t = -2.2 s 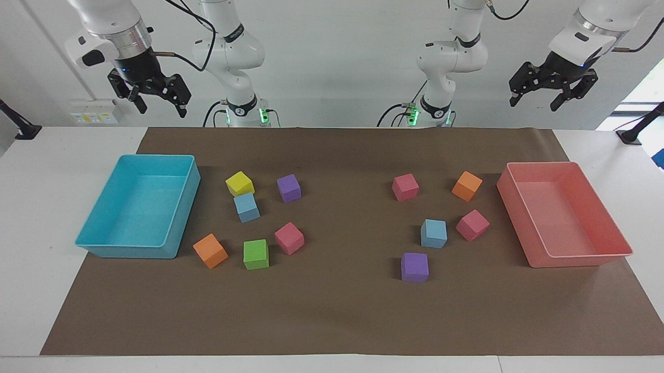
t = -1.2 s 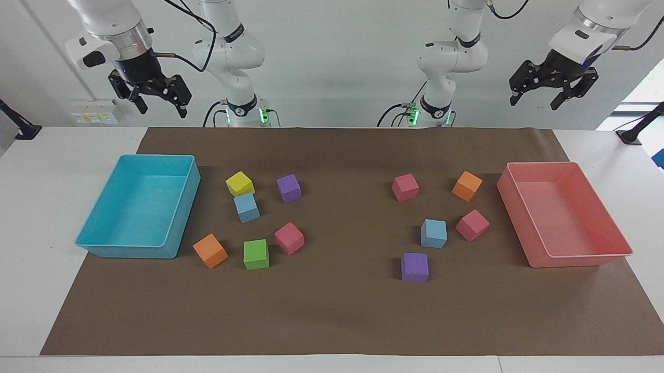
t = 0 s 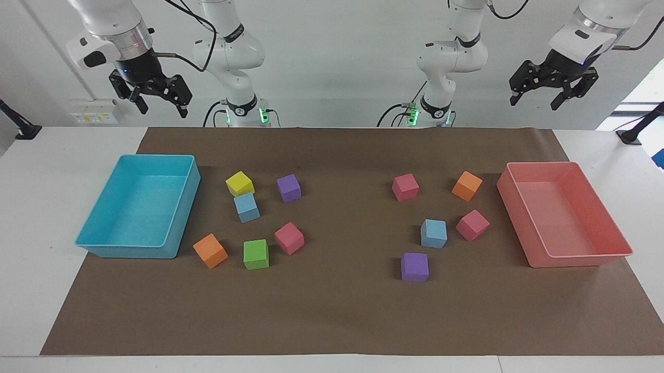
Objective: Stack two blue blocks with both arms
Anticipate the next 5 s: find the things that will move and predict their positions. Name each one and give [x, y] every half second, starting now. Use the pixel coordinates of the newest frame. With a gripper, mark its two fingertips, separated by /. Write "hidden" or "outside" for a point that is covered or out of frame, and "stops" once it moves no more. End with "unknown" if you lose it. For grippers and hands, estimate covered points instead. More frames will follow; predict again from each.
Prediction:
robot's right gripper: [146, 111]/[183, 115] [150, 117]/[187, 120] [172, 134]/[208, 135] [191, 155]/[227, 150] [205, 176]/[239, 166] [211, 182]/[245, 172] [228, 201]/[257, 188] [235, 215]/[262, 201] stops

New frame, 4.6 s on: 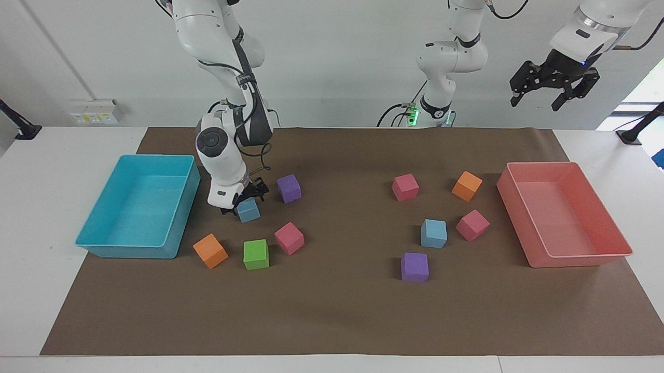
blue block: [247, 208] [248, 208] [247, 208] [245, 207] [253, 201] [280, 195] [312, 195] [337, 203] [348, 208] stops
robot's right gripper: [235, 213]/[260, 201] [240, 212]/[256, 204] [239, 211]/[254, 204] [236, 209]/[252, 204] [243, 201]/[261, 197] [272, 194]/[290, 191] [302, 196]/[320, 194] [331, 205]/[349, 204] [338, 209]/[355, 207] [341, 212]/[357, 211] [343, 212]/[359, 210]

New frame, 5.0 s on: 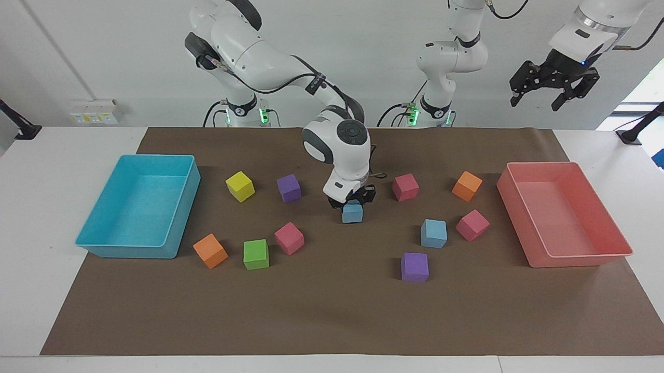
robot's left gripper: [517, 102]/[556, 106] [517, 102]/[556, 106] [517, 102]/[556, 106] [517, 102]/[556, 106] [517, 102]/[556, 106] [517, 102]/[556, 106] [517, 103]/[556, 107] [511, 115]/[551, 120] [490, 156]/[528, 160] [454, 193]/[490, 198] [436, 214]/[468, 217]
robot's right gripper: [343, 212]/[359, 210] [343, 212]/[358, 209] [342, 212]/[358, 209] [339, 212]/[362, 208] [338, 210]/[366, 205] [333, 206]/[362, 203] [308, 201]/[339, 201] [304, 205]/[322, 203] [321, 204]/[321, 204] stops

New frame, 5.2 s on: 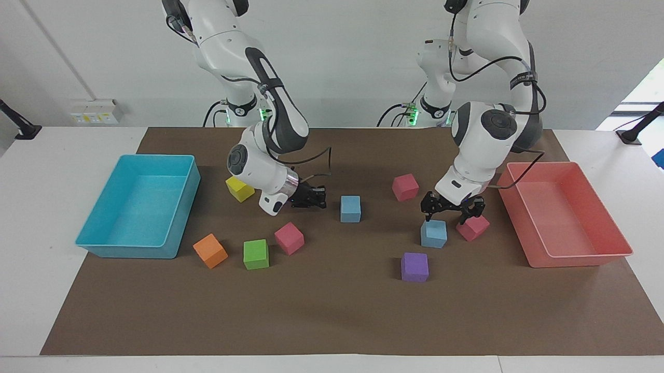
blue block: [434, 233] [434, 233] [434, 233] [434, 233] [434, 233] [434, 234] [435, 233] [431, 219] [397, 208] [374, 201] [356, 198]
robot's left gripper: [430, 220]/[461, 223] [422, 229]/[452, 231] [420, 234]/[449, 235] [420, 233]/[448, 234] [421, 234]/[447, 235] [425, 235]/[443, 236] [425, 234]/[443, 235] [422, 220]/[441, 220] [388, 210]/[406, 208] [364, 201]/[382, 199] [347, 199]/[365, 197]

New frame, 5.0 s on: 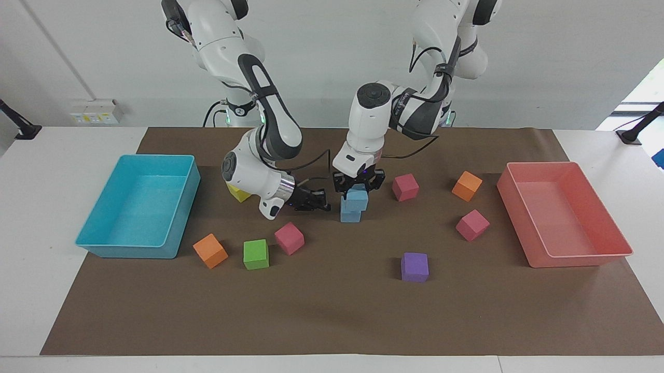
robot's left gripper: [346, 199]/[364, 197] [345, 202]/[363, 200] [343, 202]/[361, 201] [342, 201]/[360, 200] [342, 201]/[360, 200] [337, 200]/[365, 198] [341, 194]/[370, 193] [374, 183]/[405, 183] [432, 172]/[466, 173] [493, 144]/[531, 147] [517, 120]/[556, 123]
robot's right gripper: [328, 209]/[328, 209] [328, 209]/[329, 209] [328, 209]/[329, 209] [328, 210]/[329, 209] [329, 210]/[329, 210] [329, 210]/[329, 210] [329, 210]/[329, 210] [329, 210]/[329, 210] [329, 211]/[329, 210] [316, 213]/[316, 213] [276, 214]/[288, 208]

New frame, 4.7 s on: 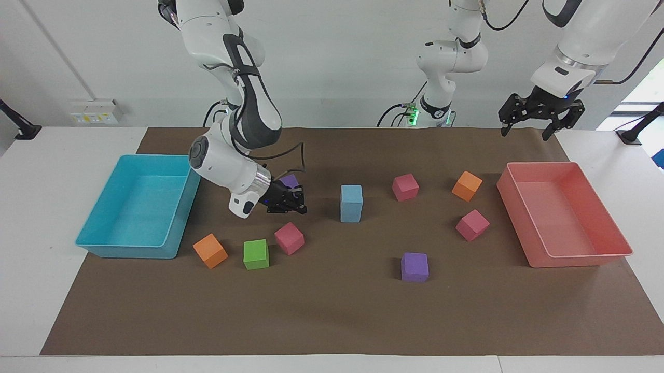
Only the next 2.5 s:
robot's left gripper: [507, 133]/[546, 136] [517, 117]/[556, 120] [515, 114]/[554, 118] [515, 111]/[554, 114] stops
robot's right gripper: [303, 212]/[304, 211] [260, 213]/[277, 206] [219, 206]/[252, 198] [176, 180]/[213, 176] [144, 142]/[182, 140] [145, 130]/[182, 130]

